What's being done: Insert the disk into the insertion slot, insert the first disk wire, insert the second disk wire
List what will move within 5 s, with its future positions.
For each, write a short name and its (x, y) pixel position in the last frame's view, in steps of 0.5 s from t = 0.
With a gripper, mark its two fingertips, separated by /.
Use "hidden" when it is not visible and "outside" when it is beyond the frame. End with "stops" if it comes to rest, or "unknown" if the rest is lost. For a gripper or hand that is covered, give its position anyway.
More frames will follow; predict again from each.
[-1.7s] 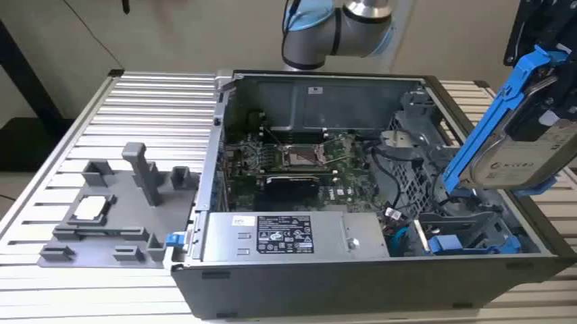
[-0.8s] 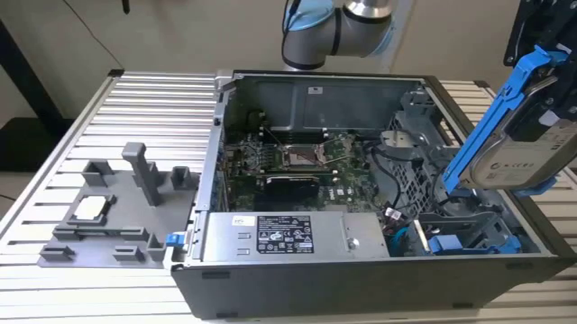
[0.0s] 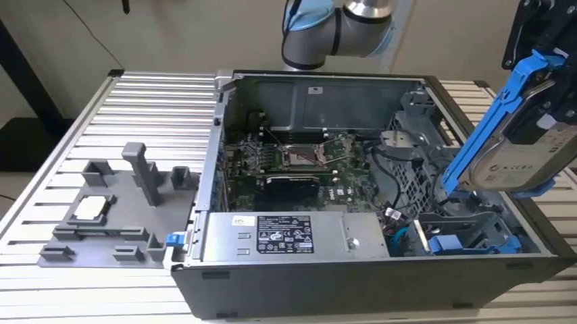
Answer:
hard disk in blue caddy: (536, 131) (530, 139) (526, 147) (521, 154) (519, 160) (519, 166) (518, 172) (513, 177) (508, 181) (501, 186) (496, 191)
gripper: (503, 125)/(518, 141) (499, 133)/(514, 149) (495, 141)/(509, 157) (490, 148)/(503, 164) (488, 157)/(501, 173) (488, 162)/(501, 179) (489, 166)/(501, 183) (485, 170)/(497, 187) (479, 175)/(491, 192) (474, 179)/(485, 196) (469, 184)/(480, 201)

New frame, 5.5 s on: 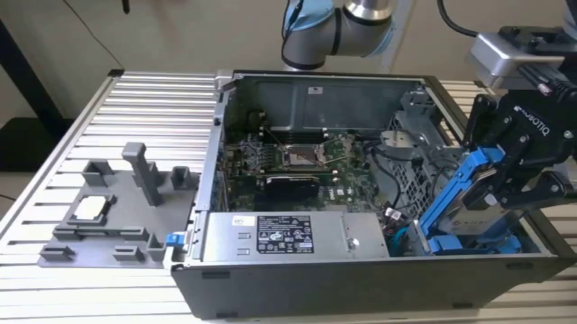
hard disk in blue caddy: (492, 196) (488, 201) (487, 203) (482, 212) (475, 223) (462, 238) stops
gripper: (466, 189)/(476, 205) (462, 194)/(472, 210) (460, 196)/(470, 213) (460, 196)/(470, 213) (458, 193)/(472, 216) (461, 187)/(477, 213) (464, 181)/(481, 208) (464, 177)/(480, 204) (467, 176)/(482, 203) (474, 174)/(489, 201) (475, 168)/(490, 195)

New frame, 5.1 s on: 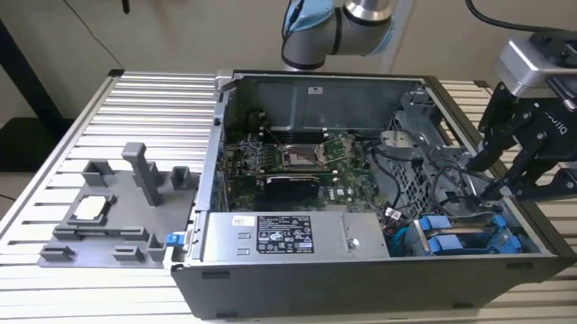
gripper: (475, 168)/(490, 195) (475, 171)/(490, 197) (476, 172)/(492, 198) (481, 173)/(497, 199) (485, 174)/(501, 199) (488, 174)/(504, 199) (488, 175)/(504, 201) (493, 175)/(510, 200) (496, 173)/(512, 198) (493, 171)/(509, 195) (492, 171)/(508, 195)

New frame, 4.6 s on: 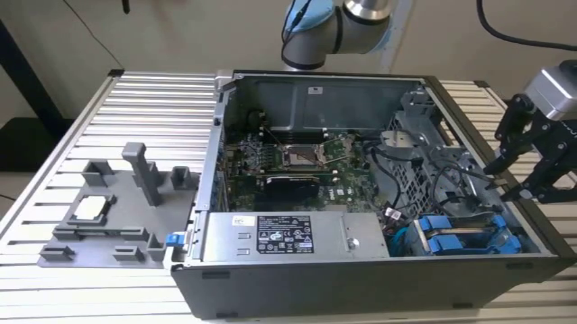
gripper: (492, 171)/(508, 195) (492, 171)/(508, 195) (492, 170)/(509, 194) (492, 170)/(509, 194) (495, 176)/(504, 189) (497, 179)/(502, 186) (497, 179)/(502, 186) (491, 180)/(496, 186) (483, 181)/(487, 187) (480, 184)/(485, 190) (483, 187)/(487, 193)

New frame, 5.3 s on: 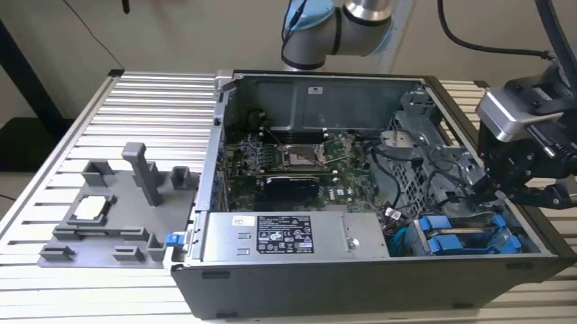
gripper: (482, 189)/(487, 196) (479, 194)/(484, 200) (480, 198)/(485, 204) (482, 200)/(486, 207) (482, 201)/(486, 207) (481, 203)/(485, 210) (481, 205)/(485, 212) stops

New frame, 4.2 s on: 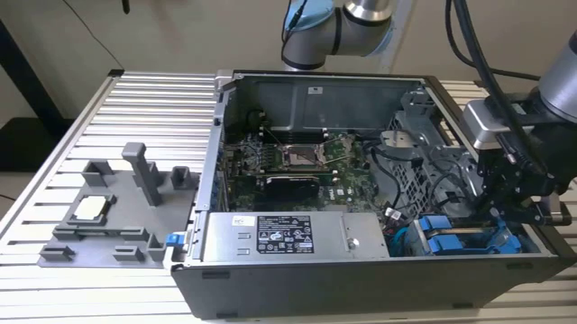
gripper: (482, 208)/(486, 215) (482, 209)/(486, 215) (482, 208)/(485, 215) (481, 209)/(485, 215) (480, 210)/(484, 216) (479, 211)/(483, 217) (479, 212)/(482, 218) (479, 211)/(482, 218) (478, 209)/(484, 220) (481, 204)/(488, 216) (487, 197)/(494, 208)

